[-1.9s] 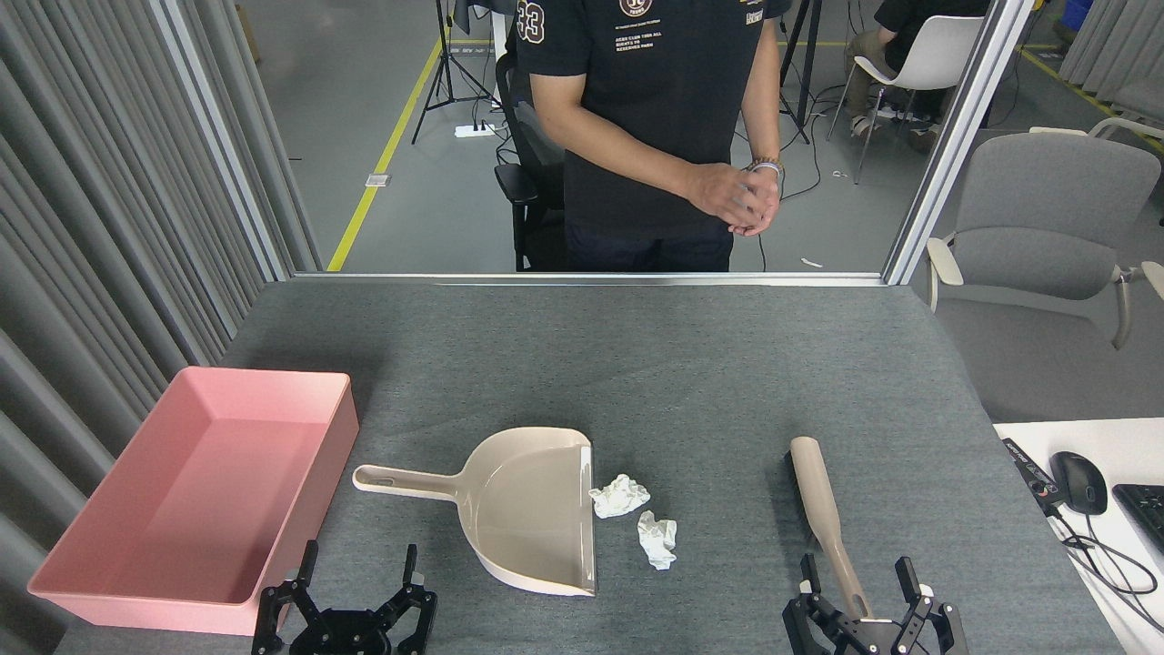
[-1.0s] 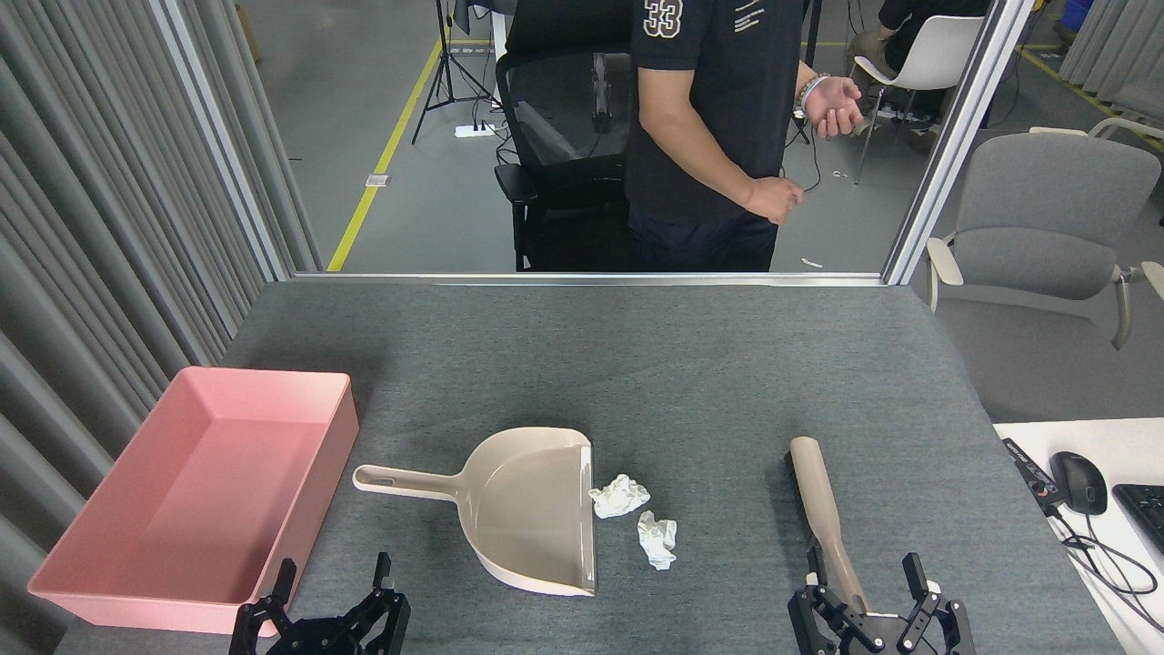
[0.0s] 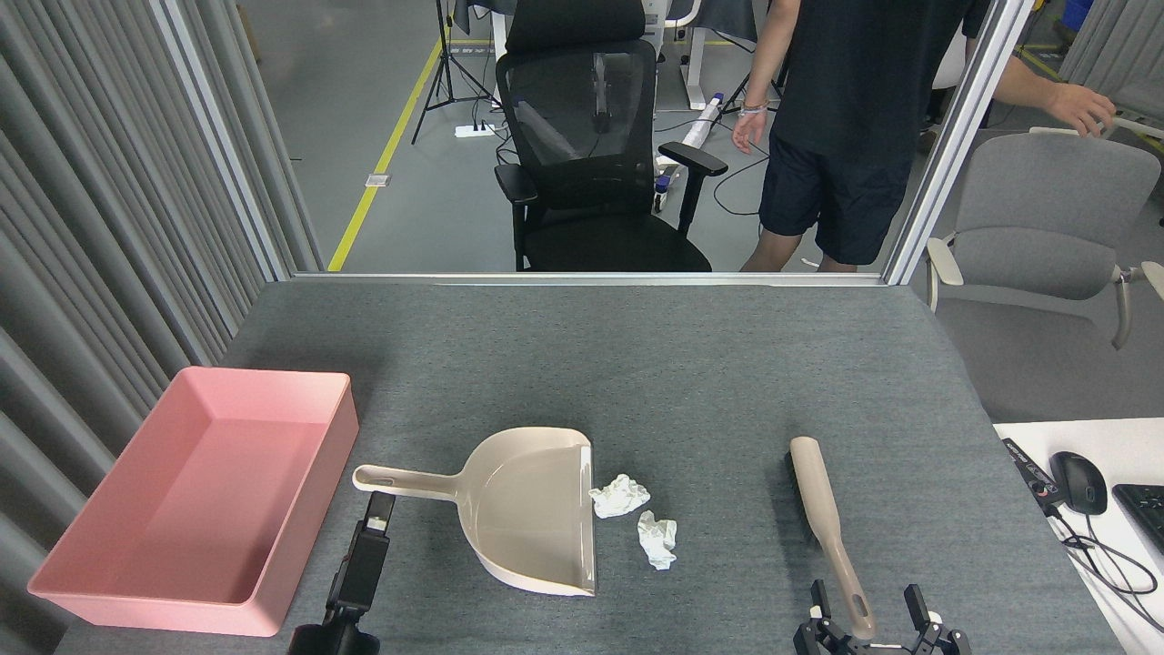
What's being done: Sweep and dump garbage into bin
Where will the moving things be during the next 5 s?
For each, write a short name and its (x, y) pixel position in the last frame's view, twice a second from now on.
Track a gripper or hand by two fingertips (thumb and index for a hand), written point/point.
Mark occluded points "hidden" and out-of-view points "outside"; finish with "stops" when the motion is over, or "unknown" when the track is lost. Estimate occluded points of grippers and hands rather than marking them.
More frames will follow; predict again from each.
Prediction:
human hand on the left: (1102, 104)/(1111, 122) (1054, 144)/(1066, 170) (1053, 138)/(1061, 166) (1055, 139)/(1060, 166) (1063, 144)/(1064, 168) (1060, 144)/(1059, 166) outside outside outside outside outside
human hand on the right: (760, 142)/(748, 153) (813, 89)/(806, 98) outside outside outside outside outside outside outside outside outside
robot's left gripper: (368, 522)/(379, 494) (400, 524)/(410, 491) (402, 519)/(413, 484) (404, 521)/(415, 486) (406, 524)/(417, 488) (404, 522)/(414, 487) (403, 523)/(414, 487) (404, 524)/(414, 488) (407, 526)/(417, 489) (415, 516)/(427, 477) (389, 503)/(401, 461)
robot's right gripper: (910, 583)/(824, 579) (898, 591)/(815, 586) (885, 592)/(805, 587) (880, 591)/(808, 587) (884, 590)/(827, 586) (897, 591)/(840, 588) (880, 585)/(838, 583) (868, 587)/(840, 586) (858, 588)/(849, 588) stops

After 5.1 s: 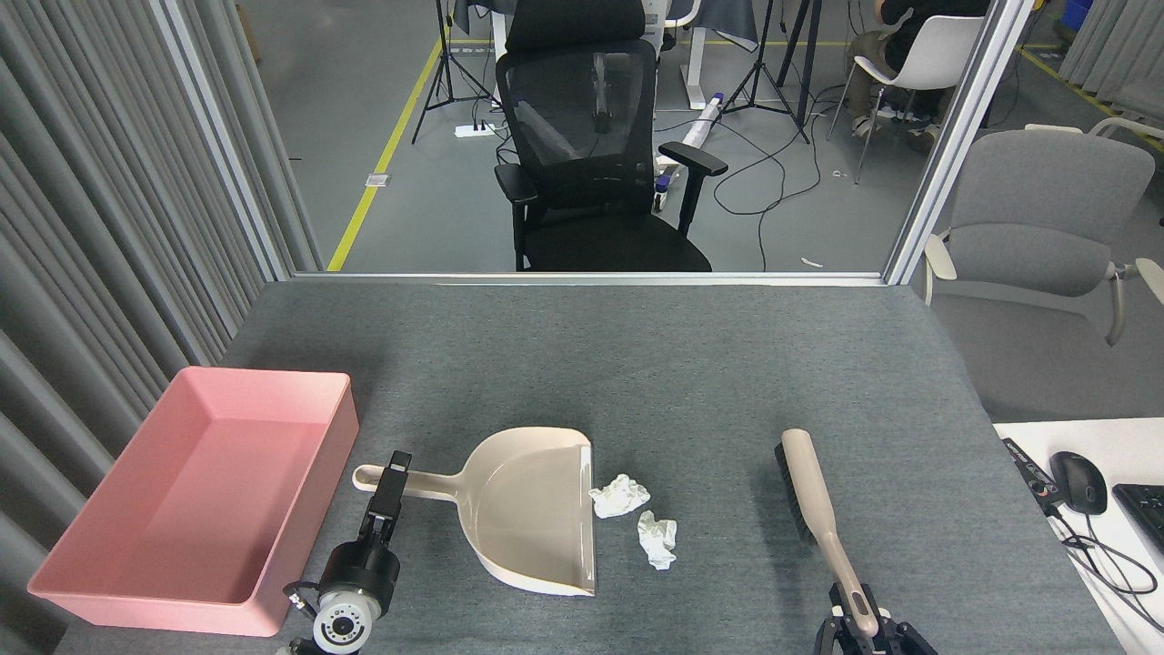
beige dustpan: (513, 506) (513, 506) (513, 506) (513, 506) (513, 506) (514, 503) (516, 501) (516, 504) (514, 508) (507, 504) (492, 488)
beige hand brush: (818, 519) (818, 519) (817, 519) (818, 519) (817, 517) (814, 517) (785, 523) (718, 530) (645, 533) (602, 514) (760, 510)
crumpled white paper ball: (620, 495) (620, 495) (620, 495) (620, 495) (620, 495) (620, 495) (621, 495) (621, 496) (584, 498) (503, 500) (491, 481)
crumpled white paper ball: (657, 539) (657, 539) (657, 539) (657, 539) (657, 539) (657, 539) (657, 539) (654, 540) (612, 544) (516, 548) (505, 537)
human hand on the left: outside outside outside outside outside outside outside outside outside (1151, 130)/(1142, 141) (1118, 128)/(1103, 137)
human hand on the right: outside outside outside outside outside outside outside outside (1156, 163)/(1149, 177) (1151, 162)/(1139, 178) (1132, 145)/(1128, 169)
robot's left gripper: (388, 497)/(399, 455) (393, 489)/(400, 452) (389, 483)/(393, 454) (394, 487)/(398, 464) (397, 487)/(400, 467) (401, 470)/(401, 468) (405, 461)/(405, 461) (409, 458)/(409, 458) (405, 460)/(405, 460) (400, 458)/(400, 458) (386, 447)/(386, 447)
robot's right gripper: (853, 585)/(848, 585) (854, 584)/(849, 584) (853, 583)/(847, 583) (855, 584)/(848, 584) (854, 584)/(845, 583) (852, 584)/(843, 583) (834, 590)/(825, 590) (745, 596)/(737, 596) (689, 606)/(681, 606) (608, 572)/(600, 573) (793, 571)/(785, 570)

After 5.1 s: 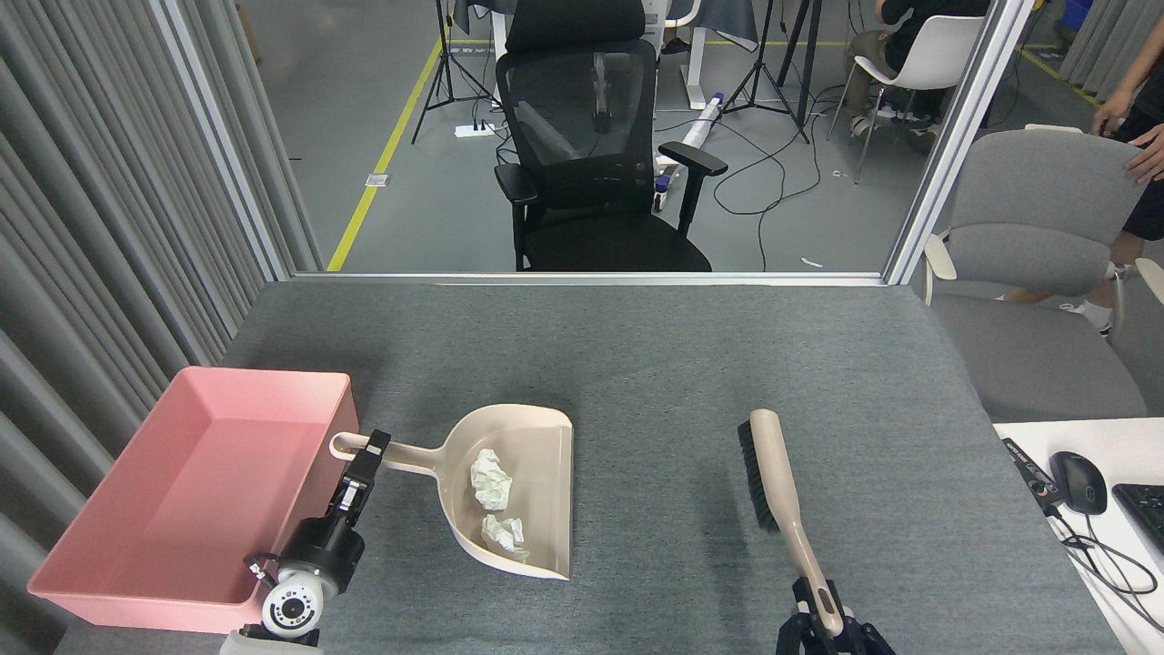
beige dustpan: (489, 486) (480, 446) (348, 397) (172, 411) (118, 421) (101, 417) (91, 402) (87, 378) (236, 314) (445, 412) (524, 478)
beige hand brush: (784, 509) (807, 540) (800, 533) (796, 530) (792, 528) (790, 527) (793, 526) stops
crumpled white paper ball: (489, 479) (480, 442) (349, 397) (179, 412) (125, 421) (124, 421) (215, 447) (229, 477) stops
crumpled white paper ball: (504, 535) (491, 493) (360, 448) (192, 461) (143, 473) (146, 478) (153, 471) (270, 526) stops
grey office chair: (1040, 280) (1031, 278) (1006, 275) stops
human hand on the left: (1113, 127)/(1097, 136) (1017, 98)/(1001, 108) outside (993, 120)/(984, 129) (1019, 114)/(1004, 128) (1033, 115)/(1020, 131) (1033, 122)/(1016, 135) (1024, 115)/(1009, 129) (1026, 116)/(1013, 130) (1022, 115)/(1009, 128) (983, 119)/(969, 134)
human hand on the right: (1129, 142)/(1126, 167) (1083, 147)/(1065, 171) (1050, 140)/(1035, 164) (1049, 140)/(1033, 162) (1040, 118)/(1029, 137) (1038, 106)/(1030, 125) (1034, 79)/(1022, 104) (1017, 102)/(1002, 118) (1040, 116)/(1029, 137) (1079, 135)/(1073, 170) (1094, 141)/(1093, 179)
robot's left gripper: (380, 438)/(380, 438) (362, 403)/(362, 403) (210, 367)/(210, 367) (1, 380)/(1, 380) outside outside outside outside (97, 271)/(97, 271) (339, 388)/(339, 388) (408, 442)/(408, 442)
robot's right gripper: (817, 578)/(809, 577) (845, 615)/(837, 614) (840, 607)/(829, 606) (836, 602)/(825, 601) (836, 602)/(824, 601) (832, 604)/(820, 604) (833, 603)/(822, 602) (835, 597)/(824, 597) (843, 597)/(831, 596) stops

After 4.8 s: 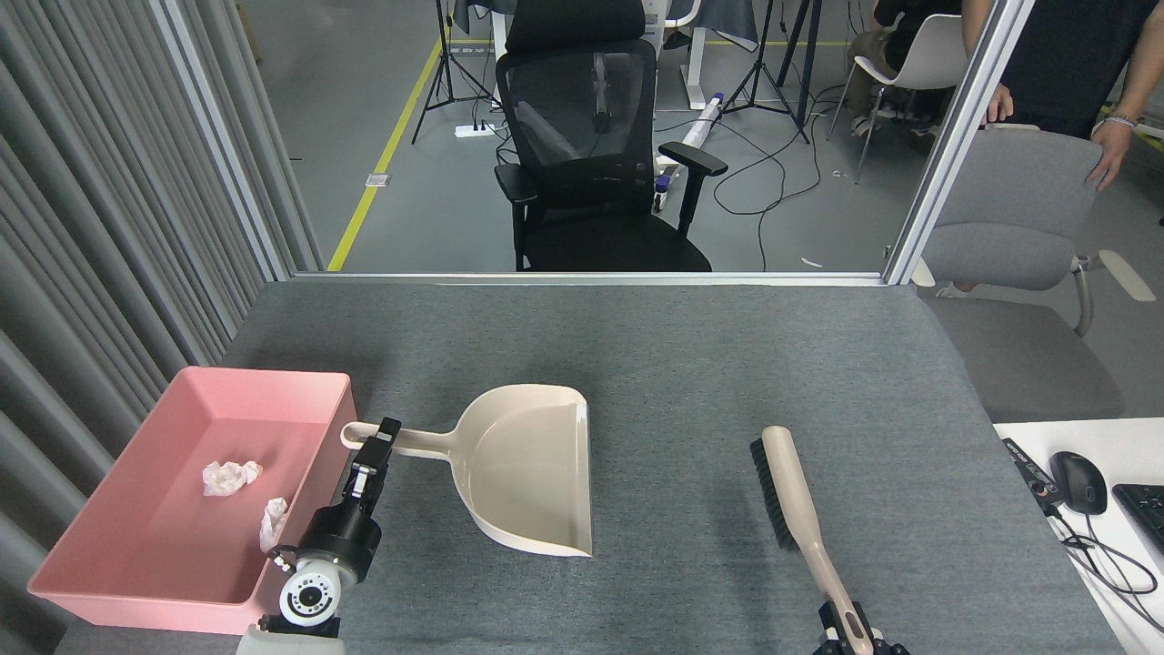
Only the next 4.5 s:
beige dustpan: (507, 466) (549, 498) (555, 512) stops
beige hand brush: (802, 528) (798, 522) (795, 527) (759, 565) (684, 600) (672, 604) stops
grey office chair: (1011, 277) (1011, 277) (1011, 277) (1011, 277) (1011, 277) (1030, 282) (1055, 291) stops
human hand on the left: (1009, 109)/(995, 124) (941, 134)/(928, 149) (936, 153)/(924, 169) (935, 155)/(924, 173) (936, 150)/(925, 167) (987, 148)/(960, 168) (955, 137)/(940, 155) (870, 164)/(858, 177) (753, 182)/(739, 193) (706, 207)/(697, 220)
human hand on the right: (1093, 140)/(1086, 180) (1095, 142)/(1106, 176) (1092, 159)/(1098, 181) (1090, 165)/(1092, 185) (1089, 166)/(1091, 186) (1128, 170)/(1129, 190) (1105, 149)/(1118, 166) (1081, 151)/(1099, 169) (982, 194)/(992, 210) (804, 224)/(798, 247)
robot's left gripper: (392, 427)/(392, 427) (435, 463)/(435, 463) (442, 481)/(446, 461) (420, 515)/(436, 476) (378, 533)/(406, 499) (331, 489)/(368, 464) (286, 456)/(360, 454) (223, 493)/(302, 484) (230, 495)/(312, 494) (215, 495)/(299, 492)
robot's right gripper: (848, 600)/(835, 600) (843, 591)/(830, 591) (853, 597)/(815, 598) (866, 608)/(798, 609) (869, 595)/(797, 595) (868, 540)/(794, 540) (798, 450)/(722, 453) (775, 464)/(700, 465) (753, 471)/(679, 469) (745, 475)/(671, 474)

